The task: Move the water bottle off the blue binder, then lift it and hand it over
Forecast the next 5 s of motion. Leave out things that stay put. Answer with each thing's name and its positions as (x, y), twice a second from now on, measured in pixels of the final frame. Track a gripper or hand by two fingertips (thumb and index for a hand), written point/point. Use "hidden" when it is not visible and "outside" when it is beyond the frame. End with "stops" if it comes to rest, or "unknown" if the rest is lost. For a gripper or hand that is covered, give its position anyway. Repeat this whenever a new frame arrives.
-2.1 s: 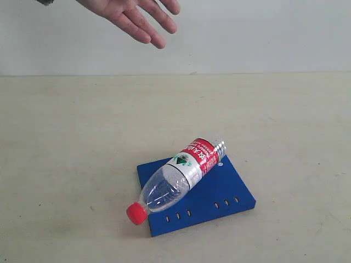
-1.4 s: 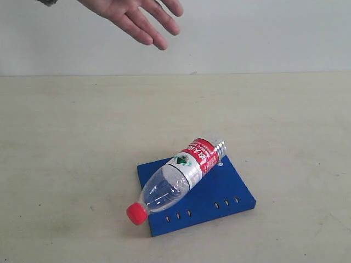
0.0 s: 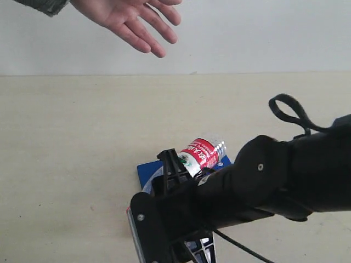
clear water bottle with red cap: (180, 176) (179, 176) (178, 165) hidden hidden hidden (314, 103) (318, 102) (322, 101) (325, 101) (326, 101)
blue ring binder: (194, 192) (194, 192) (196, 182) (196, 179) stops
right gripper: (152, 186)/(173, 233) (137, 181)/(158, 219) (138, 179)/(157, 205) (164, 128)/(167, 151) (218, 84)/(211, 101) (284, 70)/(284, 79) (315, 61)/(327, 66) (317, 57)/(326, 67) (299, 65)/(299, 84) (257, 106)/(244, 125) (256, 163)/(245, 175)
human hand: (180, 1)/(178, 22) (171, 2)/(169, 23) (172, 1)/(171, 22) (167, 0)/(169, 18) (162, 0)/(168, 10) (159, 0)/(169, 3) (160, 0)/(169, 3) (161, 0)/(169, 8) (158, 0)/(164, 9) (154, 0)/(159, 11) (150, 0)/(155, 12)

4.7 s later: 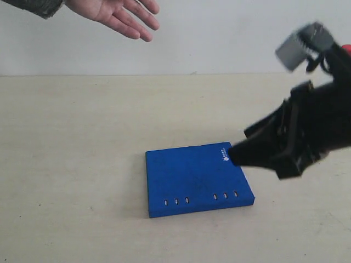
blue ring binder: (196, 179) (196, 179) (196, 179) (196, 179) (196, 179) (196, 179) (196, 179) (196, 179) (196, 179) (191, 179) (179, 173)
left gripper: outside outside outside outside outside outside outside (114, 174)/(100, 181) (145, 172)/(122, 185) (146, 167)/(122, 180) (149, 167)/(123, 181)
right gripper: (245, 131)/(229, 153) (263, 184)/(256, 190) (269, 187)/(259, 207) (262, 170)/(250, 190) (254, 153)/(240, 174) (246, 152)/(234, 173) (238, 151)/(228, 171) (236, 150)/(226, 170) (238, 152)/(224, 176) (235, 159)/(222, 182) (224, 163)/(209, 179)
human hand: (152, 0)/(157, 11) (149, 0)/(153, 13) (148, 0)/(152, 13) (153, 1)/(154, 18) (158, 3)/(156, 23) (156, 2)/(156, 19) (153, 1)/(156, 16) (150, 0)/(153, 13) (145, 0)/(150, 11) (143, 0)/(147, 11) (137, 0)/(142, 11)

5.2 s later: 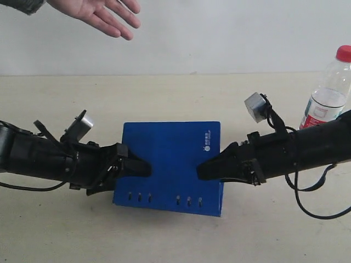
blue ring binder: (170, 167) (179, 182) (204, 161) (208, 164) (210, 165) (208, 166) (206, 167) (195, 177) (183, 190) (181, 190) (188, 183)
left gripper: (150, 170)/(125, 185) (155, 176)/(132, 191) (148, 171)/(123, 184) (152, 169)/(129, 182) (154, 168)/(131, 181) (157, 160)/(134, 174) (160, 147)/(139, 160) (156, 147)/(134, 164) (150, 150)/(126, 172) (160, 156)/(135, 174) (181, 156)/(160, 171)
right gripper: (215, 163)/(198, 173) (226, 170)/(212, 181) (235, 139)/(233, 161) (241, 152)/(232, 170) (248, 135)/(237, 145) (235, 126)/(226, 137) (226, 137)/(220, 151) (218, 153)/(213, 166) (212, 170)/(207, 181) (209, 170)/(203, 181) (207, 170)/(202, 181)
human hand: (134, 0)/(138, 11) (135, 0)/(139, 13) (130, 0)/(133, 15) (129, 0)/(132, 14) (127, 0)/(130, 15) (122, 1)/(124, 18) (115, 2)/(116, 21) (111, 4)/(112, 24) (108, 7)/(109, 26) (110, 8)/(112, 28) (111, 8)/(112, 29)

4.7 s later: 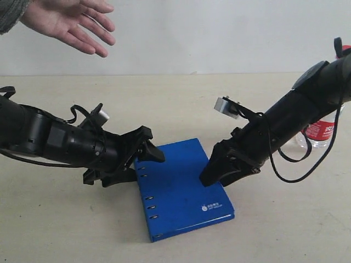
blue ring binder: (181, 190) (194, 178) (193, 172) (179, 169) (168, 166) (163, 164) (139, 132) (118, 111) (81, 123) (51, 126) (67, 90)
left gripper: (164, 158)/(140, 175) (196, 153)/(178, 166) (209, 147)/(193, 158) (202, 144)/(185, 152) (184, 146)/(168, 149) (163, 148)/(148, 150) (137, 131)/(136, 122) (115, 131)/(123, 106) (74, 150)/(85, 119) (40, 147)/(52, 121) (58, 93)/(68, 81)
right gripper: (207, 170)/(202, 181) (207, 170)/(203, 181) (205, 170)/(200, 181) (194, 164)/(188, 175) (200, 166)/(197, 176) (225, 169)/(225, 178) outside outside outside outside outside
human hand: (112, 9)/(113, 29) (111, 8)/(111, 28) (110, 8)/(110, 28) (109, 8)/(109, 28) (108, 6)/(109, 27) (108, 4)/(109, 26) (115, 2)/(114, 25) (129, 5)/(122, 26) (128, 13)/(119, 31) (120, 25)/(109, 38) (114, 35)/(98, 44)

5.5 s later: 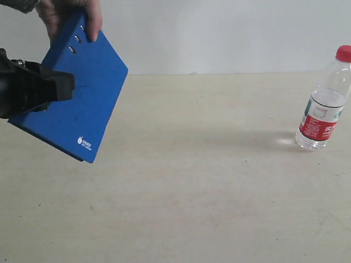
blue ring binder: (72, 88) (99, 65) (115, 42) (120, 31) (121, 26) (120, 11) (121, 10) (123, 24) (138, 25) (156, 25) (167, 49)
left gripper: (71, 90)/(74, 81) (75, 124)/(90, 105) (82, 144)/(88, 115) outside outside outside outside outside outside outside outside
human hand: (93, 39)/(77, 47) (106, 23)/(90, 33) (110, 6)/(96, 20) outside outside outside outside outside outside outside (151, 0)/(134, 16)

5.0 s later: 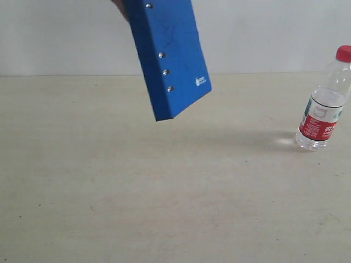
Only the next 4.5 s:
blue ring binder: (167, 49) (162, 15) (164, 25) (158, 24) (154, 23) (151, 26) (141, 26) (142, 23) (142, 23) (141, 25)

